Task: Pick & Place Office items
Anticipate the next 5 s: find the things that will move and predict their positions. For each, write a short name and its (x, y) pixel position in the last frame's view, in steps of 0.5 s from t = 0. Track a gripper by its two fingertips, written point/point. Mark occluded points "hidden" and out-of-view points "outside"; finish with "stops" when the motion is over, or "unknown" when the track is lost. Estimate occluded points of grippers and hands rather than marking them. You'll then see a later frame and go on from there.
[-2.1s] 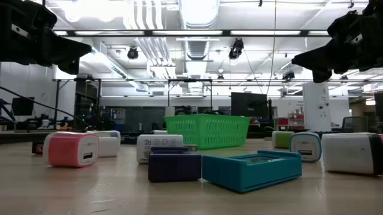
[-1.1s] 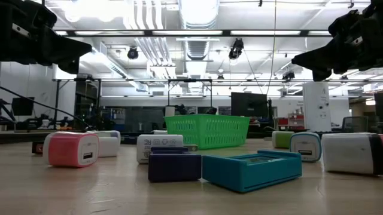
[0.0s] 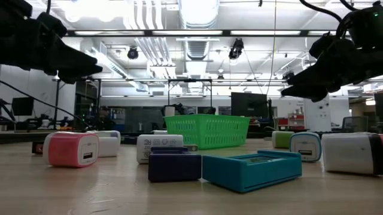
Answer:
green and white USB charger: (283, 140) (283, 140) (283, 140) (283, 140) (283, 140) (283, 140) (284, 140) (284, 140) (284, 140) (284, 139) (280, 131)
robot's left gripper: (102, 70)/(97, 63) (103, 77)/(98, 72) (103, 78)/(97, 73) (103, 81)/(97, 76) stops
robot's right gripper: (287, 83)/(281, 94) (282, 102)/(278, 109) (294, 115)/(289, 119) (289, 131)/(288, 132) (287, 139)/(287, 140) (283, 141)/(284, 141) (283, 141)/(284, 141) (284, 141)/(285, 141) (286, 142)/(286, 142) (287, 143)/(287, 143) (281, 133)/(280, 133)

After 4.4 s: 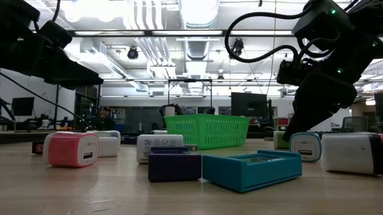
green and white USB charger: (284, 140) (284, 137) (263, 106) (253, 59) (236, 49) (221, 54) (208, 80) (198, 102) hidden hidden hidden
robot's left gripper: (103, 83)/(97, 78) (103, 83)/(97, 78) (103, 82)/(98, 77) (106, 68)/(102, 62) (107, 47)/(103, 39) (108, 37)/(104, 29) (111, 44)/(108, 38) (111, 46)/(108, 39) stops
robot's right gripper: (287, 143)/(287, 143) (283, 137)/(282, 136) (263, 102)/(262, 103) (252, 58)/(250, 60) (228, 37)/(226, 39) (207, 68)/(207, 70) (201, 84)/(203, 86) (197, 103)/(199, 104) (199, 118)/(201, 118) (201, 121)/(203, 121) (201, 121)/(203, 121)

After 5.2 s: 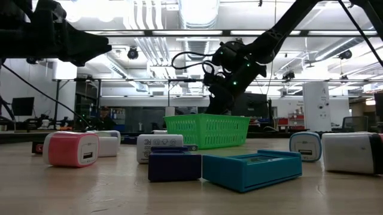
robot's left gripper: (112, 48)/(108, 42) (112, 48)/(108, 42) (112, 49)/(108, 44) (112, 50)/(108, 44) (112, 50)/(108, 44) (112, 51)/(108, 46) (112, 52)/(108, 47) (112, 52)/(108, 47) (114, 66)/(109, 58) (126, 87)/(121, 84) (131, 104)/(127, 105)
robot's right gripper: (202, 120)/(203, 121) (198, 125)/(199, 126) (198, 130)/(199, 130) (200, 129)/(201, 130) (198, 128)/(201, 130) (187, 110)/(190, 111) (174, 73)/(175, 76) (206, 59)/(205, 64) (226, 69)/(226, 72) (230, 75)/(229, 77) (239, 83)/(237, 84)

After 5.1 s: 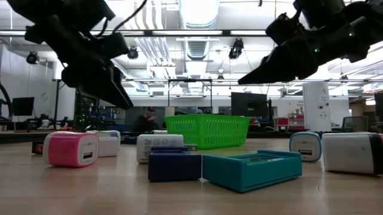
flat dark blue device: (130, 140) (130, 140) (130, 140) (130, 140) (130, 140) (130, 140) (132, 136) (137, 126) (142, 116) (154, 108) (177, 104)
robot's left gripper: (132, 107)/(128, 109) (135, 119)/(132, 126) (136, 127)/(129, 135) (136, 135)/(128, 142) (133, 140)/(124, 143) (134, 139)/(128, 142) (134, 139)/(130, 141) (133, 139)/(130, 141) (137, 128)/(135, 129) (155, 93)/(153, 92) (172, 86)/(170, 83)
robot's right gripper: (241, 80)/(239, 82) (250, 71)/(247, 74) (251, 74)/(247, 76) (254, 75)/(249, 77) (255, 76)/(250, 78) (255, 76)/(250, 78) (255, 76)/(250, 78) (255, 76)/(250, 78) (255, 76)/(250, 78) (252, 68)/(248, 70) (255, 40)/(251, 46)

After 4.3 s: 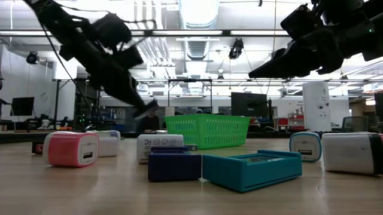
flat dark blue device: (145, 110) (168, 106) (191, 102) (204, 107) (203, 119) hidden hidden hidden hidden hidden hidden
robot's left gripper: (147, 108)/(145, 108) (163, 81)/(161, 79) (189, 90)/(187, 87) (204, 114)/(203, 112) (197, 121)/(196, 120) (196, 127)/(195, 127) (197, 127)/(196, 126) (203, 117)/(202, 116) (210, 87)/(210, 86) (175, 70)/(174, 67) (155, 71)/(154, 68)
robot's right gripper: (254, 74)/(249, 76) (252, 48)/(248, 52) (254, 40)/(251, 46) (254, 43)/(251, 48) (255, 44)/(251, 50) (255, 45)/(251, 50) (255, 47)/(251, 52) (255, 50)/(251, 55) (257, 65)/(253, 70) (260, 98)/(259, 99) (265, 89)/(265, 92)

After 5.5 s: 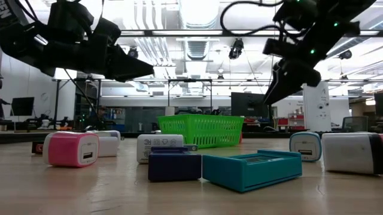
robot's right gripper: (265, 105)/(264, 102) (252, 123)/(251, 121) (248, 136)/(247, 134) (245, 132)/(245, 132) (237, 139)/(237, 139) (238, 138)/(238, 138) (245, 134)/(245, 134) (239, 111)/(240, 111) (231, 113)/(234, 116) (229, 123)/(232, 124) (230, 127)/(233, 128)

